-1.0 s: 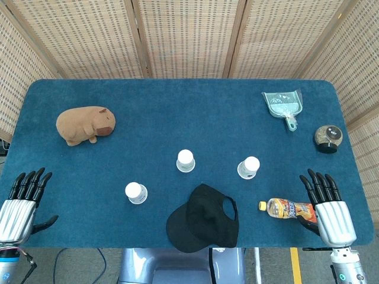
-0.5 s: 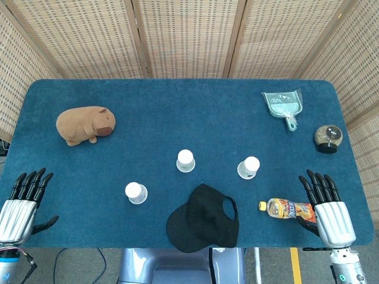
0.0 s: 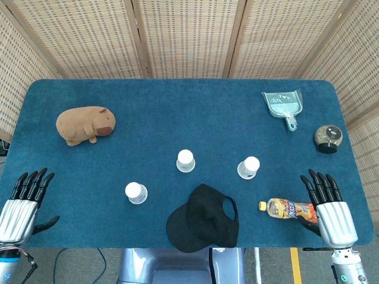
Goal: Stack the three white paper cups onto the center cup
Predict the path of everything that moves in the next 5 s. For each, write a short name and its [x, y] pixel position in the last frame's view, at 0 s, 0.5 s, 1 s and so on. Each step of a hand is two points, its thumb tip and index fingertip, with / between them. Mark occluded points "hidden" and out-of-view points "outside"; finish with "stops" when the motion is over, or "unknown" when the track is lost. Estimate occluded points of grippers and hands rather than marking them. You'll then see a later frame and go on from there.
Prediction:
white paper cup: [136, 193] [136, 193] [136, 193] [136, 193] [136, 193] [136, 193] [136, 193] [149, 173] [171, 156] [185, 159] [185, 160]
left robot hand: [59, 217]/[54, 174] [72, 213]/[75, 172] [93, 202]/[103, 172] [112, 199]/[127, 171] [127, 203]/[142, 176] [133, 204]/[144, 181] [131, 202]/[142, 180] [143, 182]/[151, 161] [165, 165]/[174, 143] [182, 164]/[196, 140] [171, 166]/[188, 132]
right robot hand: [298, 217]/[301, 176] [297, 217]/[298, 176] [298, 216]/[301, 175] [301, 214]/[306, 173] [304, 213]/[312, 172] [309, 211]/[319, 169] [308, 211]/[317, 169] [310, 209]/[319, 167] [317, 205]/[329, 164] [323, 202]/[339, 161] [320, 203]/[336, 162]

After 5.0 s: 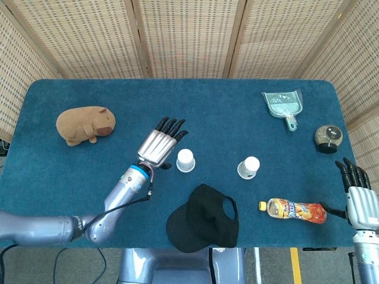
white paper cup: [249, 168] [249, 168] [249, 168] [249, 168] [249, 168] [248, 168] [244, 162] [220, 158] [206, 162] [196, 163] [185, 157]
left robot hand: [171, 166]/[188, 132] [107, 179]/[111, 138] [66, 204]/[63, 163] [66, 204]/[63, 162] [69, 204]/[66, 163] [69, 203]/[66, 162] [67, 201]/[63, 160] [65, 201]/[60, 160] [65, 202]/[60, 160] [63, 201]/[59, 159] [66, 203]/[63, 161]
right robot hand: [320, 203]/[336, 162] [304, 199]/[313, 157] [277, 186]/[275, 149] [250, 182]/[242, 151] [252, 174]/[246, 148] [251, 174]/[248, 153] [248, 170]/[245, 150] [225, 167]/[220, 147] [210, 170]/[205, 150] [201, 171]/[196, 151] [191, 166]/[184, 146]

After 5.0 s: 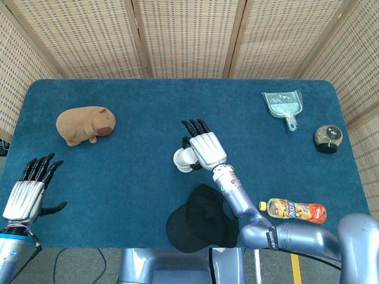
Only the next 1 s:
right robot hand: [191, 166]/[184, 146] [198, 166]/[185, 132] [236, 173]/[228, 135]

